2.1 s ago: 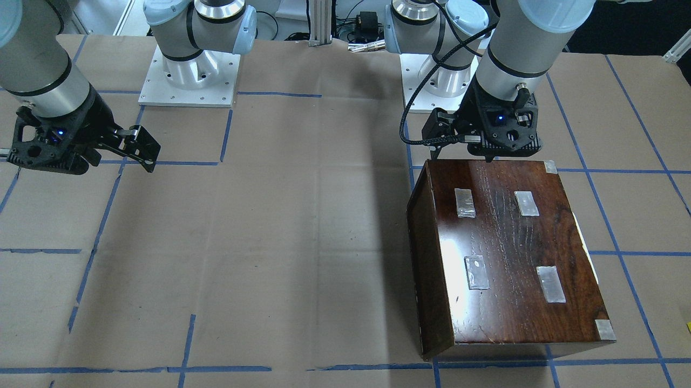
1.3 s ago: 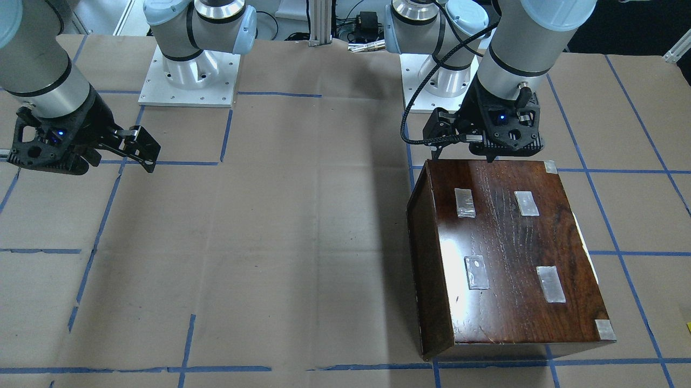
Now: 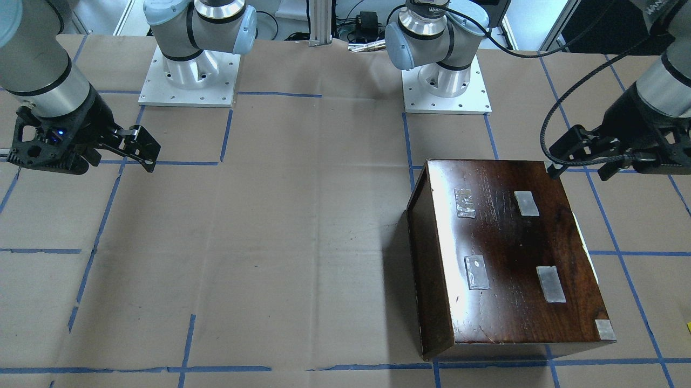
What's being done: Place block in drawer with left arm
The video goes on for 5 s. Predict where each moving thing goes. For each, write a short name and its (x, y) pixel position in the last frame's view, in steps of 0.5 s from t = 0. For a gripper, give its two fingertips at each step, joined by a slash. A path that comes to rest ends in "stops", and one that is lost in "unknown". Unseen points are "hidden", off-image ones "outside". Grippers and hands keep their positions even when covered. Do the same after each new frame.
light wooden drawer: (518, 254) (518, 254) (518, 254) (518, 254) (518, 254) (518, 254) (518, 254) (526, 254) (541, 254) (554, 254) (566, 254)
robot's left gripper: (597, 177)/(551, 176) (638, 193)/(596, 188) (643, 211)/(608, 204) (624, 224)/(593, 219) (610, 241)/(581, 237) (601, 256)/(571, 251) (603, 262)/(573, 257) (614, 266)/(583, 262) (639, 260)/(606, 257) (651, 256)/(619, 254) (666, 251)/(633, 249)

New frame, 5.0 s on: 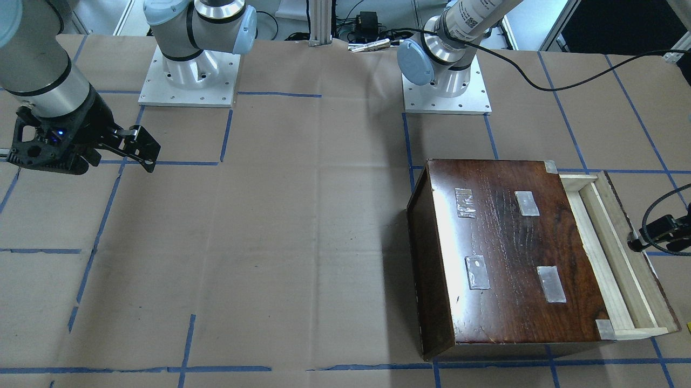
robot's left gripper: (666, 251)/(634, 249) (684, 244)/(649, 242) outside/(686, 246) outside outside outside outside outside outside outside outside/(688, 228)

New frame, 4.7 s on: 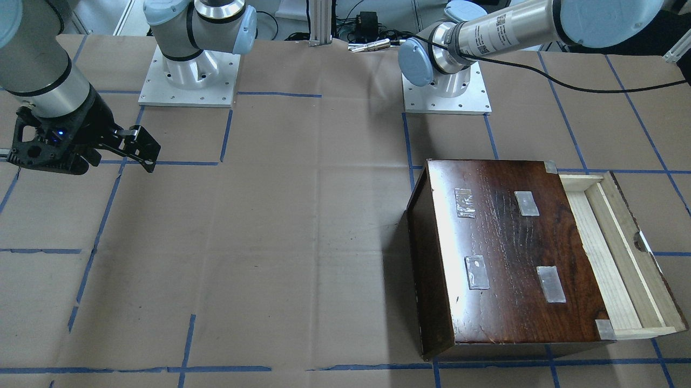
yellow block: hidden hidden hidden (616, 222) (602, 227) (596, 233) (591, 235) stops
robot's left gripper: outside (685, 225)/(664, 225) (646, 220)/(621, 221) (622, 223)/(597, 223) (607, 228)/(583, 228) (603, 233)/(579, 232) (623, 232)/(583, 231) (634, 218)/(590, 219) (607, 193)/(563, 198) (544, 171)/(499, 178) (502, 156)/(456, 163)

